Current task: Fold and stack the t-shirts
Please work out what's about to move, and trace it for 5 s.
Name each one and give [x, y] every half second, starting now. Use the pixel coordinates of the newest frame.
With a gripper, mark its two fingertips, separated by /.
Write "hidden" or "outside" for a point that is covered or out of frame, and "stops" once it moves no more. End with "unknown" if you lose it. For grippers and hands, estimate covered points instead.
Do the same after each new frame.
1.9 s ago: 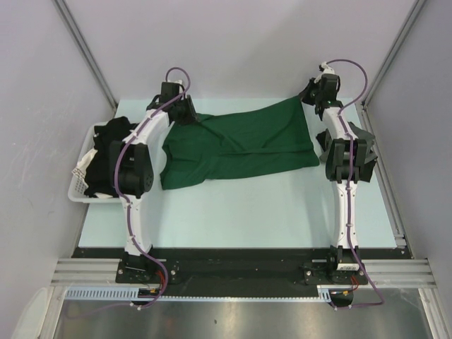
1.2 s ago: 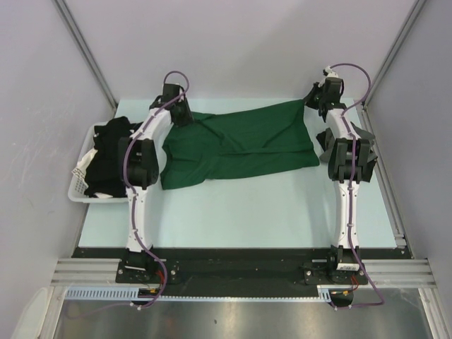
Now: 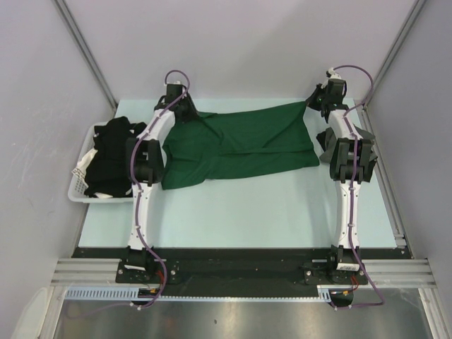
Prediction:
robot's left gripper: [194, 118]/[199, 116] [195, 116]/[197, 115] [195, 113]/[195, 113] [191, 105]/[191, 105] [185, 95]/[185, 95] [184, 102]/[184, 102] [184, 102]/[184, 102] [191, 114]/[191, 114] [191, 120]/[194, 119] [173, 124]/[177, 122] [173, 124]/[177, 123]

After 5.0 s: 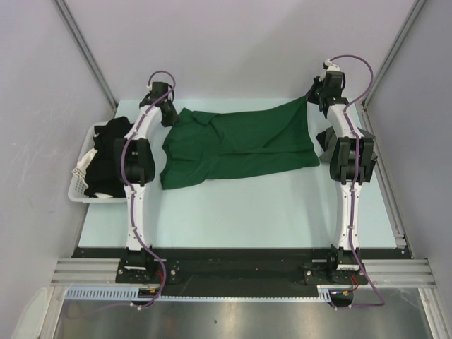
robot's left gripper: [173, 124]/[177, 123] [173, 125]/[177, 123] [175, 129]/[179, 127] [175, 126]/[179, 124] [174, 125]/[178, 123] [175, 124]/[177, 123] [177, 124]/[177, 124] [175, 121]/[175, 121] [172, 115]/[172, 115] stops
robot's right gripper: [307, 95]/[307, 95] [307, 95]/[307, 95] [307, 95]/[307, 95] [307, 95]/[307, 95] [308, 95]/[308, 95] [309, 95]/[309, 95] [309, 95]/[309, 95] [309, 95]/[309, 95] [312, 97]/[312, 97] [314, 99]/[314, 99] [314, 102]/[314, 102]

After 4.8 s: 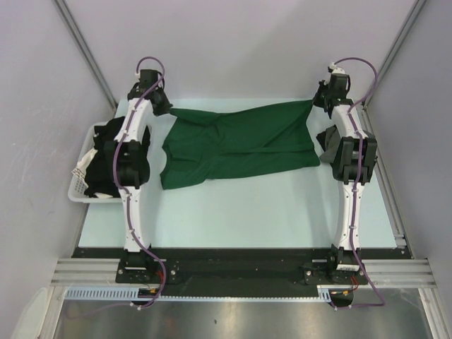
green t-shirt: [238, 143] [238, 142] [238, 143] [238, 146] [237, 151] [237, 154] stops
robot's left gripper: [168, 112]/[168, 112] [168, 110]/[168, 110] [162, 110]/[162, 110] [162, 120]/[162, 120] [161, 135]/[161, 135] [161, 144]/[161, 144] [161, 149]/[161, 149] [168, 152]/[168, 152] [167, 153]/[167, 153] [165, 151]/[167, 150] [165, 145]/[168, 144]
robot's right gripper: [314, 100]/[314, 100] [314, 100]/[314, 100] [314, 98]/[314, 98] [319, 101]/[319, 101] [319, 114]/[319, 114] [315, 126]/[315, 126] [315, 131]/[315, 131] [312, 139]/[312, 139] [309, 146]/[311, 147] [310, 138]/[318, 141] [308, 129]/[316, 132]

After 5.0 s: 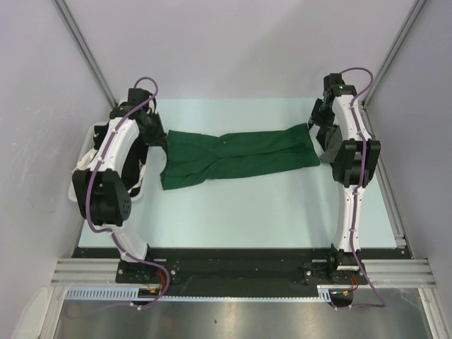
robot's left gripper: [165, 145]/[167, 144] [179, 144]/[181, 143] [185, 150]/[188, 149] [188, 152]/[188, 152] [188, 151]/[188, 151] [179, 148]/[182, 147] [165, 139]/[168, 138] [167, 144]/[171, 143] [168, 143]/[168, 143] [169, 142]/[169, 142] [177, 126]/[177, 126]
robot's right gripper: [309, 130]/[317, 133] [293, 122]/[301, 124] [290, 123]/[298, 125] [291, 124]/[298, 127] [291, 125]/[298, 127] [290, 125]/[297, 127] [294, 124]/[301, 127] [295, 123]/[302, 126] [294, 124]/[301, 126] [291, 124]/[297, 126] [285, 126]/[290, 128]

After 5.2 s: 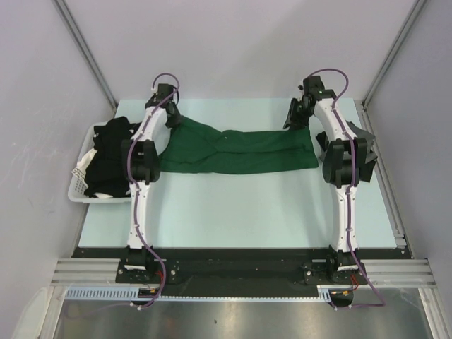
green t-shirt: [233, 150] [228, 143] [223, 140] [223, 140] [223, 140] [223, 140] [223, 140] [226, 146] [231, 155] [235, 161] [238, 164]
robot's left gripper: [178, 125]/[178, 125] [170, 116]/[170, 116] [164, 113]/[164, 112] [164, 114]/[171, 110] [162, 90]/[170, 86] [166, 104]/[173, 101] [163, 101]/[170, 98] [161, 106]/[168, 103] stops
robot's right gripper: [285, 128]/[289, 129] [287, 125]/[291, 127] [287, 125]/[292, 127] [299, 128]/[306, 130] [299, 133]/[307, 135] [299, 139]/[306, 141] [300, 144]/[305, 146] [302, 157]/[302, 157] [305, 179]/[305, 179] [299, 198]/[299, 198] [307, 199]/[307, 199]

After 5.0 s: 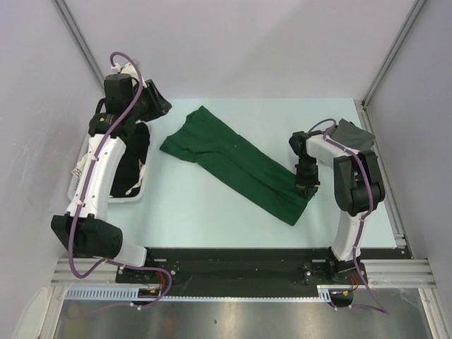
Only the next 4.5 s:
robot's left gripper: [162, 108]/[170, 105] [162, 109]/[170, 106] [166, 120]/[175, 117] [165, 142]/[176, 138] [171, 143]/[182, 140] [167, 142]/[179, 138] [166, 147]/[178, 143] [170, 150]/[181, 147] [180, 147]/[180, 147] [179, 147]/[179, 147]
robot's right gripper: [308, 199]/[308, 199] [310, 201]/[313, 201] [307, 161]/[312, 161] [285, 123]/[291, 123] [288, 122]/[294, 123] [286, 123]/[292, 123] [288, 130]/[294, 130] [293, 129]/[299, 129] [297, 130]/[303, 130] [298, 130]/[304, 130]

